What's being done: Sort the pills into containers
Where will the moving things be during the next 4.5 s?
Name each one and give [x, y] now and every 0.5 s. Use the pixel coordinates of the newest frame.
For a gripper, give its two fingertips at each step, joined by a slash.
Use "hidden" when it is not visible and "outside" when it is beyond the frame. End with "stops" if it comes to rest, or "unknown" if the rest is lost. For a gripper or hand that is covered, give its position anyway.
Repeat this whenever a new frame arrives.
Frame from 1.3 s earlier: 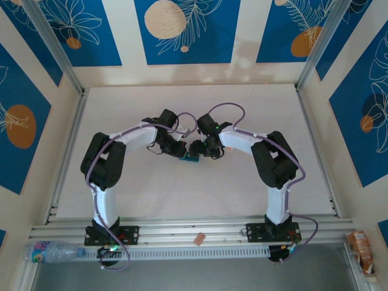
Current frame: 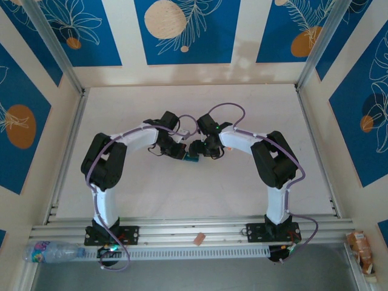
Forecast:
robot's left gripper: [183, 158]/[183, 158] [183, 158]/[183, 158] [178, 132]/[184, 134] [152, 120]/[173, 127] [131, 119]/[153, 124] [119, 130]/[141, 134] [120, 133]/[142, 138] [120, 138]/[141, 143] stops
robot's right gripper: [193, 155]/[207, 155] [193, 155]/[207, 155] [193, 143]/[207, 144] [211, 112]/[229, 116] [251, 114]/[270, 122] [262, 122]/[282, 131] [259, 129]/[279, 136] [247, 135]/[267, 137] [251, 133]/[272, 135] [248, 136]/[267, 137]

